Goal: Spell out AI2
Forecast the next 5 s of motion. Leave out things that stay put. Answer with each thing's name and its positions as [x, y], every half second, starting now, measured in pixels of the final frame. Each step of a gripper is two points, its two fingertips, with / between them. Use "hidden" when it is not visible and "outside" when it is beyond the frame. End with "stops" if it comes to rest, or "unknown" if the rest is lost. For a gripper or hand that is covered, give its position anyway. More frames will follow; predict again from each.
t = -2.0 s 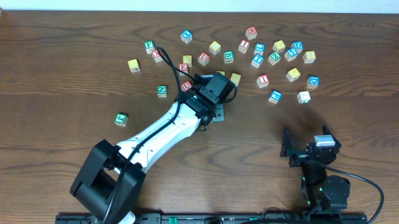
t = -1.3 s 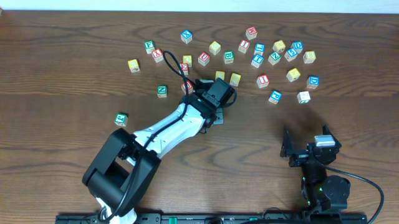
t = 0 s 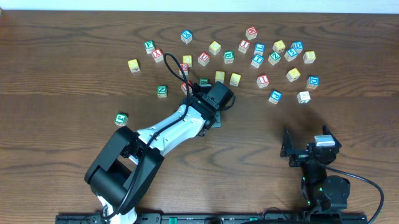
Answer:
robot's left gripper: [199, 117]/[206, 116] [199, 117]/[206, 116] [199, 117]/[206, 116] [200, 116]/[207, 116] [196, 119]/[208, 118] [195, 118]/[210, 117] [185, 98]/[210, 98] [122, 108]/[155, 108] [124, 109]/[156, 112] stops
robot's right gripper: [286, 128]/[320, 125] [286, 128]/[320, 125] [286, 128]/[320, 125] [286, 128]/[320, 125] [286, 128]/[320, 125] [286, 128]/[320, 125] [286, 128]/[320, 125] [286, 128]/[320, 125] [279, 132]/[311, 127] [291, 85]/[329, 76] [275, 68]/[306, 65]

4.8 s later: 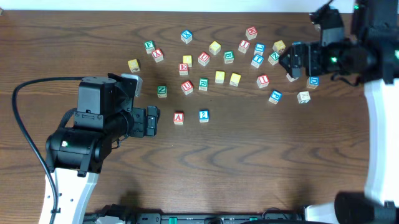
robot's left gripper: [124, 109]/[157, 112] [122, 109]/[155, 112] [117, 105]/[148, 107] [128, 106]/[154, 108] stops
robot's right gripper: [280, 59]/[313, 54] [257, 84]/[285, 80] [244, 84]/[273, 78] [239, 83]/[266, 76] [243, 79]/[268, 72] [251, 76]/[277, 71] [251, 82]/[274, 78] [256, 78]/[279, 74] [256, 83]/[277, 79] [255, 84]/[274, 81] [257, 87]/[271, 85]

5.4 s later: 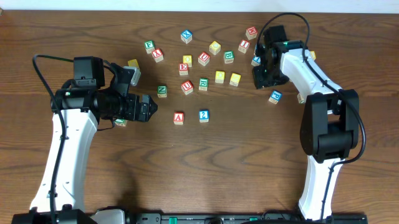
robot's left gripper: [129, 105]/[155, 108] [129, 105]/[155, 108] [129, 105]/[155, 108] [129, 105]/[155, 108] [122, 104]/[149, 107] [105, 105]/[136, 109] [99, 105]/[131, 108] [99, 105]/[131, 108] [94, 107]/[125, 107] stops
robot's right gripper: [257, 83]/[269, 81] [260, 82]/[266, 81] [261, 82]/[265, 81] [260, 83]/[265, 82] [261, 78]/[266, 77] [234, 78]/[238, 77] [201, 96]/[206, 94] [188, 106]/[193, 104] [190, 104]/[195, 102] [192, 106]/[197, 104] [190, 110]/[195, 108]

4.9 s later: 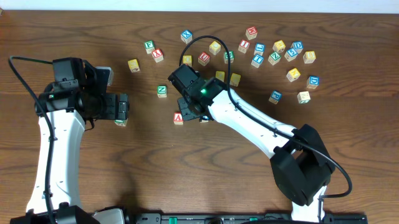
robot's right gripper: [190, 109]/[195, 108] [188, 115]/[193, 114] [189, 113]/[194, 113] [184, 116]/[189, 115] [187, 115]/[192, 114] [188, 115]/[193, 114] [189, 117]/[194, 117] [186, 117]/[196, 116] [185, 116]/[196, 115] [183, 112]/[193, 111] [195, 84]/[204, 82]

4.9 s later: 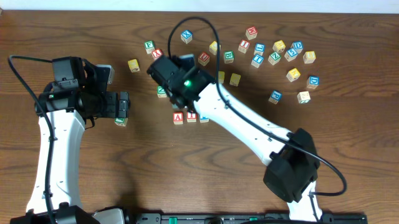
robot's left gripper: [97, 104]/[128, 104] [102, 100]/[132, 101] [112, 102]/[140, 104] [120, 100]/[148, 103] [120, 99]/[148, 103] [120, 99]/[148, 103] [120, 100]/[148, 103] [120, 100]/[148, 103] [120, 99]/[148, 103] [126, 96]/[144, 98] [137, 112]/[147, 113]
robot's right gripper: [186, 93]/[197, 91] [246, 45]/[251, 45] [286, 25]/[303, 24] [293, 36]/[310, 35] [292, 38]/[311, 36] [290, 38]/[309, 36] [272, 54]/[293, 50] [258, 100]/[275, 97] [258, 107]/[277, 104] stops

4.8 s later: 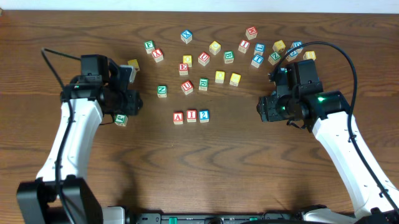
red A block: [178, 118] [178, 118] [178, 118] [178, 118] [178, 118] [178, 118] [179, 118] [184, 118] stops
robot's left gripper: [128, 103]/[140, 104] [147, 115]/[156, 116] [146, 115]/[154, 115] [146, 119]/[154, 119] [162, 119]/[169, 120] [161, 122]/[168, 123] [164, 122]/[171, 123] [171, 122]/[177, 123] [173, 120]/[179, 121] [170, 118]/[176, 119] [171, 115]/[177, 116]

